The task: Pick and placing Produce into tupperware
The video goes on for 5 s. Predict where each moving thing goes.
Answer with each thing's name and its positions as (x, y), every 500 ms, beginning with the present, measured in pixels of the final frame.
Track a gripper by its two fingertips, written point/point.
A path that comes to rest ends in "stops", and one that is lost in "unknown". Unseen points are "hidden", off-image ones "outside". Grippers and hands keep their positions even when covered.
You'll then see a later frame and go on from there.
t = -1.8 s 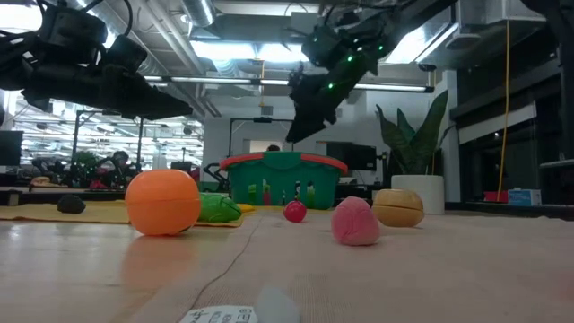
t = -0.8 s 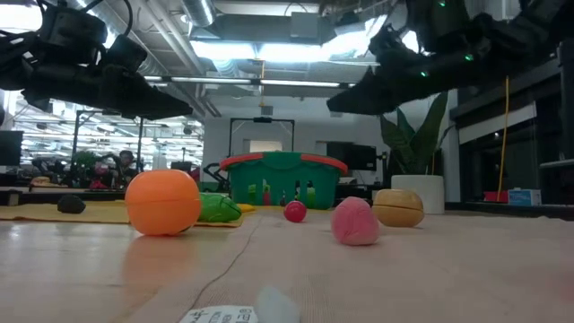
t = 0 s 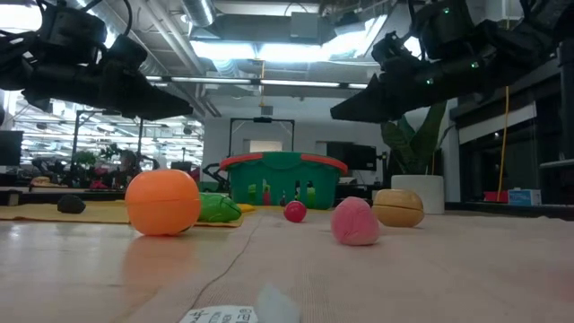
robot's left gripper: (193, 110)/(188, 106) (192, 111)/(188, 107) (190, 122)/(183, 115) (146, 130)/(139, 124) (85, 164)/(70, 159) (75, 174)/(56, 173) (85, 170)/(68, 172) (81, 190)/(63, 192) (77, 203)/(60, 207) (76, 206)/(65, 208) (73, 207)/(66, 209)
robot's right gripper: (330, 113)/(331, 116) (335, 121)/(333, 125) (335, 121)/(334, 125) (337, 126)/(335, 129) (335, 121)/(333, 124) (332, 112)/(331, 116) stops

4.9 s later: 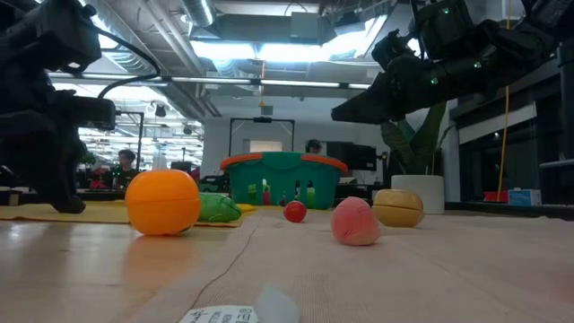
small dark toy avocado: (72, 205) (75, 195) (78, 186) (93, 170) (155, 126) (172, 108) (190, 104) (209, 105) (245, 114) (260, 118) (269, 122)
robot's left gripper: (74, 207)/(66, 209) (74, 207)/(70, 208) (75, 207)/(71, 207) (90, 175)/(86, 174) (158, 130)/(155, 129) (179, 112)/(177, 109) (186, 116)/(184, 113) (203, 111)/(204, 108) (247, 121)/(249, 119) (267, 121)/(269, 119) (273, 129)/(274, 128)
robot's right gripper: (332, 113)/(331, 117) (332, 113)/(331, 117) (332, 113)/(331, 117) (333, 114)/(331, 118) (334, 117)/(332, 121) (334, 118)/(333, 122) (334, 118)/(332, 122) (334, 118)/(332, 122) (334, 118)/(333, 122) (335, 119)/(333, 123) (336, 124)/(335, 128)

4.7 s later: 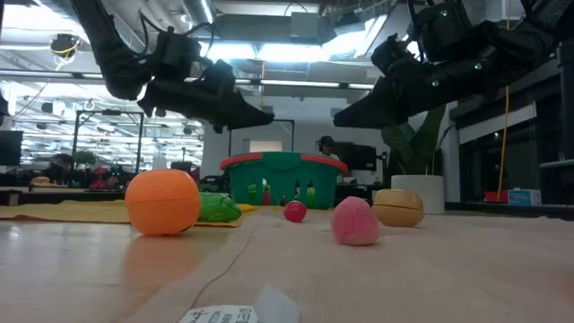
small dark toy avocado: (264, 118) (272, 125) (277, 136) hidden hidden hidden hidden hidden hidden hidden hidden
robot's left gripper: (267, 121)/(269, 120) (273, 128)/(274, 127) (277, 139)/(277, 139) (279, 171)/(279, 171) (278, 173)/(277, 174) (279, 157)/(279, 157) (244, 92)/(241, 88) (199, 87)/(196, 82) (182, 97)/(179, 93) (178, 105)/(175, 103) (180, 101)/(179, 100)
robot's right gripper: (334, 119)/(333, 124) (337, 125)/(335, 129) (337, 126)/(336, 131) (337, 127)/(336, 131) (338, 128)/(336, 132) (338, 128)/(336, 132) (338, 128)/(336, 129) (336, 112)/(331, 117) (347, 115)/(330, 120) (377, 97)/(349, 109) (427, 121)/(386, 128)

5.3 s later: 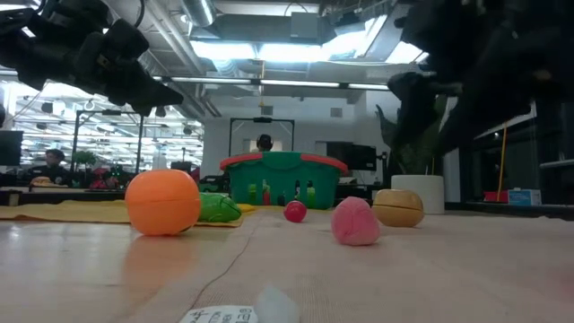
robot's right gripper: (434, 154)/(394, 151) (423, 194)/(380, 181) (416, 222)/(374, 204) (408, 222)/(371, 206) (401, 218)/(374, 206) (398, 215)/(373, 206) (404, 216)/(378, 209) (404, 215)/(378, 211) (388, 208)/(369, 204) (382, 209)/(364, 205) (381, 207)/(360, 202)

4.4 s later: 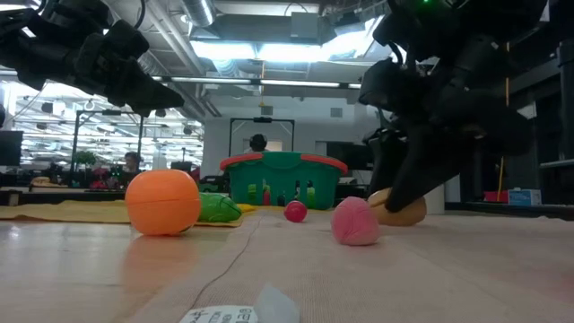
tan toy potato: (396, 206) (398, 207) (400, 208) (397, 208) (395, 208) (396, 208) (396, 208) (388, 182) (380, 156) (372, 129) (364, 119)
robot's right gripper: (386, 210)/(368, 206) (380, 207)/(360, 202) (405, 217)/(380, 214) (415, 230)/(385, 226) (410, 229)/(381, 224) (408, 221)/(379, 217) (406, 220)/(380, 216) (403, 220)/(380, 216) (389, 180)/(372, 182) (371, 132)/(364, 138) (350, 112)/(346, 121)

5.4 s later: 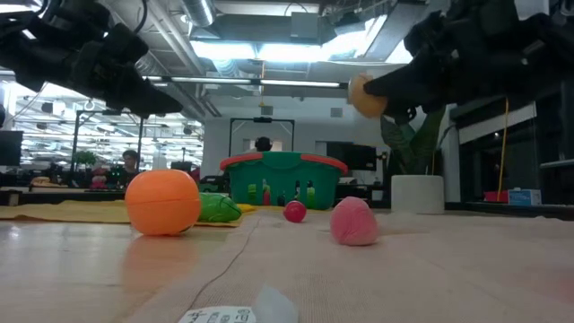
tan toy potato: (368, 96) (357, 91) (335, 110) (320, 113) (308, 116) (311, 120) (313, 124) (310, 150) (306, 177) (304, 194) (304, 195)
robot's right gripper: (364, 88)/(355, 101) (349, 87)/(349, 97) (321, 111)/(330, 115) (311, 109)/(323, 113) (291, 127)/(300, 128) (301, 134)/(304, 133) (310, 126)/(309, 127) (308, 161)/(306, 160) (302, 166)/(301, 166) (301, 150)/(302, 151) (297, 109)/(301, 113)

